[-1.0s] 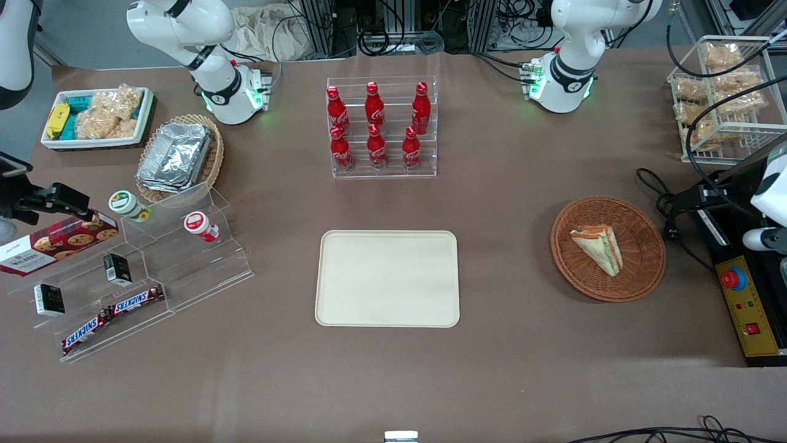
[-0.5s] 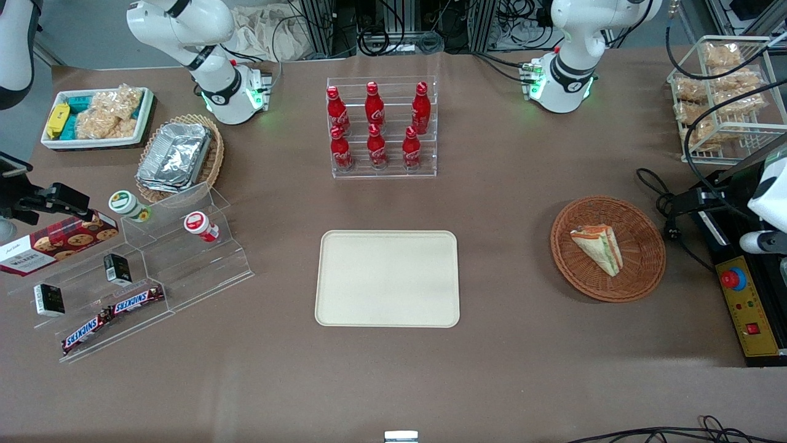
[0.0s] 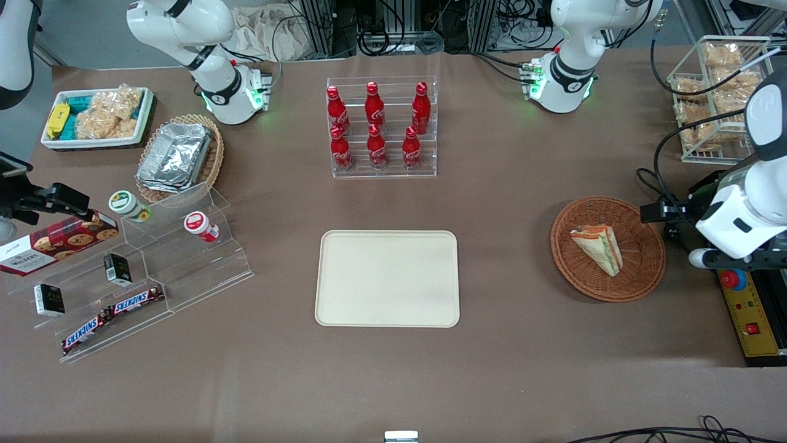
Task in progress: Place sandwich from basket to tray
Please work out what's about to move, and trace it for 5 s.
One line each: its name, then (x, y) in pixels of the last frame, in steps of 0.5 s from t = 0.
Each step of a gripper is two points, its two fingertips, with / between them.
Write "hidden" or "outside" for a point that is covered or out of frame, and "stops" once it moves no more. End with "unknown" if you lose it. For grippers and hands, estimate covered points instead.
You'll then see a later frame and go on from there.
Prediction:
wrapped triangular sandwich: (599, 247) (599, 247) (599, 247) (599, 247) (599, 247) (609, 241) (621, 234) (628, 230) hidden hidden (440, 278)
gripper: (642, 224)/(689, 224) (627, 230)/(668, 228) (608, 242)/(642, 236) (602, 252)/(630, 236) (599, 259)/(622, 241) (592, 259)/(605, 248) (610, 246)/(619, 239) (621, 232)/(628, 227) (513, 250)/(521, 249) (457, 268)/(464, 269) (435, 275)/(442, 276)

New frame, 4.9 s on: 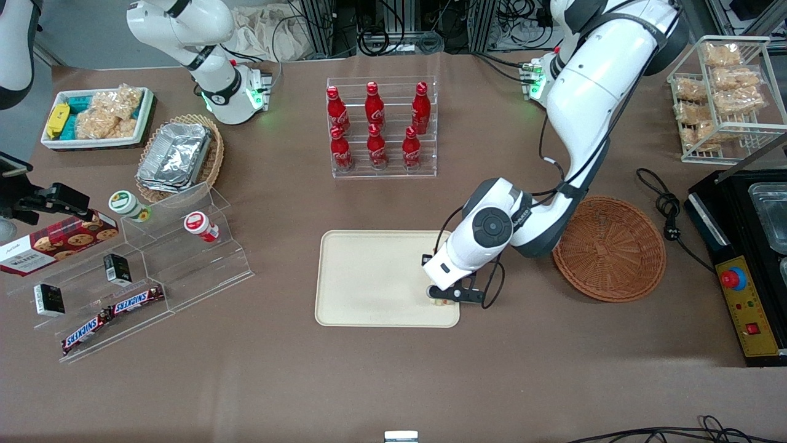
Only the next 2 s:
gripper: (435, 275)/(442, 275) (432, 273)/(452, 274) (486, 270)/(525, 268) (595, 251)/(639, 239) (666, 210)/(718, 206)

